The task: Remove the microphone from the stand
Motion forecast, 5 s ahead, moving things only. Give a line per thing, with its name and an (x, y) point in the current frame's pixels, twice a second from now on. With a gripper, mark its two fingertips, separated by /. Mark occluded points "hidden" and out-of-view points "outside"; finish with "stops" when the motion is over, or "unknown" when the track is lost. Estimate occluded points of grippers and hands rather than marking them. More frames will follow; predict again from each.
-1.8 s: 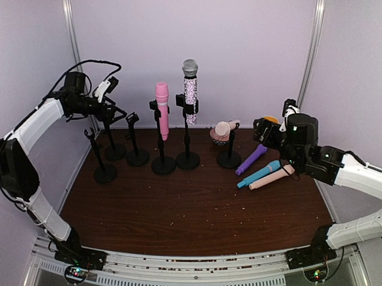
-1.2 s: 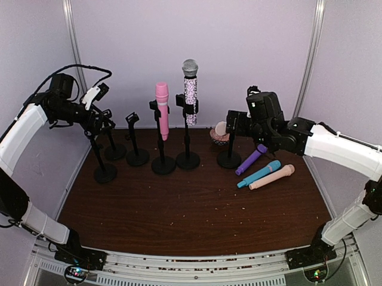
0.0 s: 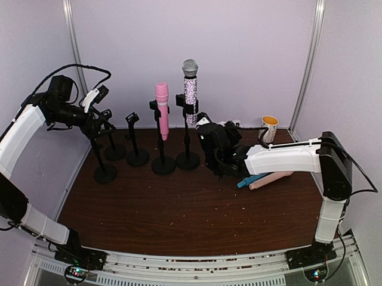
pale pink microphone: (227, 127) (227, 127) (219, 132) (201, 143) (169, 151) (161, 166) (161, 170) stops
short black microphone stand: (230, 148) (230, 148) (223, 155) (205, 168) (178, 178) (176, 186) stops
left gripper: (115, 129)/(104, 135) (112, 132)/(103, 138) (111, 133)/(101, 140) (111, 138)/(101, 145) (111, 139)/(101, 146) (111, 138)/(101, 146) (113, 144)/(103, 151) (116, 153)/(106, 160) (116, 155)/(107, 162) (123, 157)/(111, 165) (139, 162)/(127, 169)
right gripper: (227, 142)/(236, 142) (228, 143)/(234, 142) (220, 149)/(226, 148) (202, 162)/(208, 160) (174, 172)/(181, 170) (172, 181)/(179, 178) (177, 166)/(200, 160) (172, 171)/(198, 160) (167, 172)/(189, 159) (166, 138)/(174, 149) (177, 151)/(178, 171)

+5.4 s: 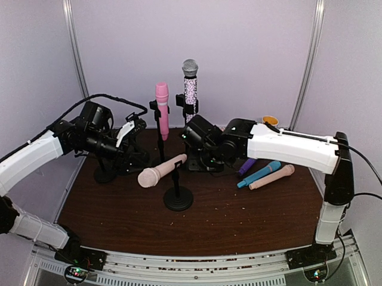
pale pink microphone: (161, 170) (168, 177) (171, 177) (172, 177) (163, 178) (153, 172) (145, 156) (137, 139) (128, 128) (124, 127) (120, 132)
short black microphone stand: (177, 188) (172, 191) (172, 191) (171, 192) (168, 192) (162, 191) (152, 185) (142, 180) (131, 179) (128, 177) (130, 174)
left gripper: (149, 164)/(138, 171) (160, 168)/(152, 177) (144, 164)/(141, 178) (134, 165)/(136, 182) (135, 164)/(138, 180) (137, 162)/(138, 175) (138, 162)/(137, 173) (139, 162)/(137, 170) (135, 162)/(132, 170) (132, 160)/(130, 166) (133, 155)/(131, 162)
right gripper: (185, 152)/(189, 169) (174, 152)/(175, 166) (187, 152)/(191, 168) (190, 178)/(200, 194) (172, 183)/(182, 182) (156, 170)/(166, 157) (146, 157)/(156, 145) (135, 143)/(147, 134) (125, 133)/(138, 125) (120, 132)/(134, 123) (116, 132)/(128, 120)

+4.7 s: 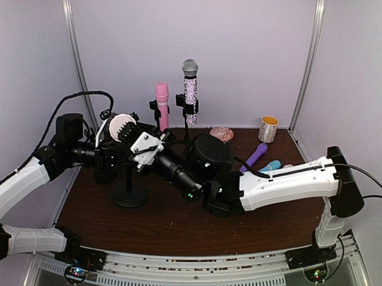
pale pink microphone: (124, 127) (117, 134) (127, 133) (217, 128) (242, 143) (249, 150) (242, 152) (234, 154) (231, 157) (233, 162) (236, 165)
short black microphone stand: (128, 175) (130, 173) (129, 173) (128, 173) (145, 174) (152, 174) (152, 174) (152, 174) (152, 174) (144, 171) (131, 167)
left gripper: (133, 158)/(131, 164) (133, 154)/(131, 161) (133, 154)/(131, 161) (134, 151)/(131, 163) (135, 152)/(131, 162) (141, 149)/(137, 161) (148, 147)/(144, 160) (152, 149)/(146, 160) (152, 150)/(147, 158) (140, 150)/(135, 156) (130, 146)/(124, 152)
right gripper: (119, 133)/(133, 123) (114, 131)/(124, 119) (123, 127)/(134, 116) (210, 129)/(225, 130) (238, 139)/(251, 142) (248, 142)/(258, 148) (242, 142)/(251, 149) (234, 143)/(244, 150) (231, 145)/(241, 153) (233, 151)/(243, 159) (235, 154)/(245, 162)

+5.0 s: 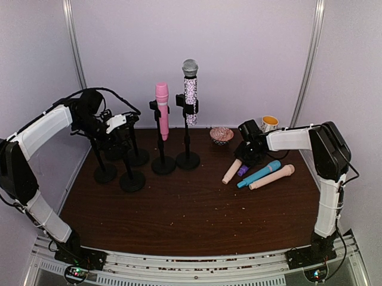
bright pink microphone: (162, 111) (162, 111) (162, 111) (162, 111) (162, 111) (162, 111) (162, 111) (162, 111) (163, 111) (163, 112) (169, 123)
tall black microphone stand: (161, 141) (161, 141) (161, 141) (161, 141) (161, 141) (161, 141) (161, 141) (161, 141) (161, 141) (161, 142) (168, 159)
purple microphone: (252, 159) (256, 161) (259, 163) (258, 162) stops
left gripper: (130, 145)/(124, 152) (130, 142)/(119, 148) (124, 122)/(112, 128) (124, 118)/(116, 123) (124, 115)/(121, 119) (125, 118)/(121, 122) (125, 120)/(121, 124) (124, 122)/(121, 125) (124, 123)/(120, 127) (124, 127)/(120, 130) (127, 130)/(121, 136)
right gripper: (235, 154)/(245, 162) (236, 156)/(247, 163) (237, 157)/(249, 164) (216, 122)/(226, 135) (195, 85)/(203, 105) (181, 96)/(188, 114) (167, 97)/(174, 115) (151, 105)/(163, 118) (152, 105)/(166, 118) (152, 107)/(166, 117) (160, 113)/(174, 123)

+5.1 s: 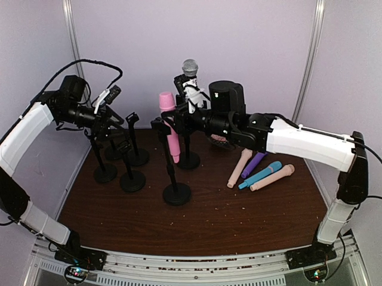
bright pink microphone: (170, 126) (175, 135) (175, 137) (175, 136) (193, 134) (223, 130) (237, 136) (228, 156) (227, 162) (226, 163) (221, 164)
left gripper: (128, 131)/(121, 137) (145, 128)/(135, 149) (163, 125)/(151, 144) (166, 130)/(160, 141) (167, 130)/(162, 140) (166, 125)/(158, 142) (159, 119)/(153, 140) (145, 114)/(142, 137) (137, 116)/(134, 138) (133, 118)/(131, 139) (127, 117)/(128, 138)
right gripper: (162, 115)/(176, 125) (169, 127)/(183, 135) (169, 129)/(183, 137) (169, 128)/(183, 137) (188, 124)/(200, 133) (221, 116)/(231, 128) (237, 120)/(246, 130) (228, 138)/(238, 145) (226, 146)/(237, 153) (226, 146)/(237, 153) (218, 142)/(228, 152)

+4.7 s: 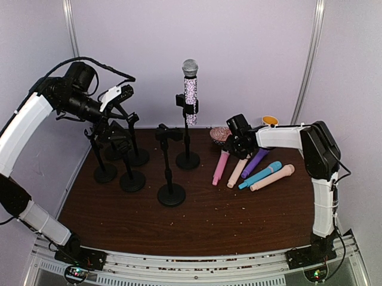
tall black microphone stand: (169, 167) (169, 167) (169, 167) (169, 167) (169, 166) (169, 166) (155, 129) (147, 123) (139, 120) (135, 117) (135, 114)
left gripper: (130, 118)/(128, 139) (125, 117)/(128, 138) (125, 122)/(127, 141) (125, 123)/(126, 141) (122, 120)/(124, 139) (126, 142)/(124, 151) (137, 150)/(132, 164) (137, 152)/(132, 164) (137, 154)/(132, 162) (135, 155)/(130, 161) (134, 152)/(129, 158)
right gripper: (224, 147)/(239, 155) (212, 137)/(218, 150) (181, 163)/(191, 179) (168, 171)/(178, 179) (165, 173)/(171, 176) (165, 172)/(172, 174) (148, 138)/(153, 143) (141, 132)/(145, 137) (133, 126)/(138, 132) (129, 122)/(133, 128) (135, 120)/(138, 125)

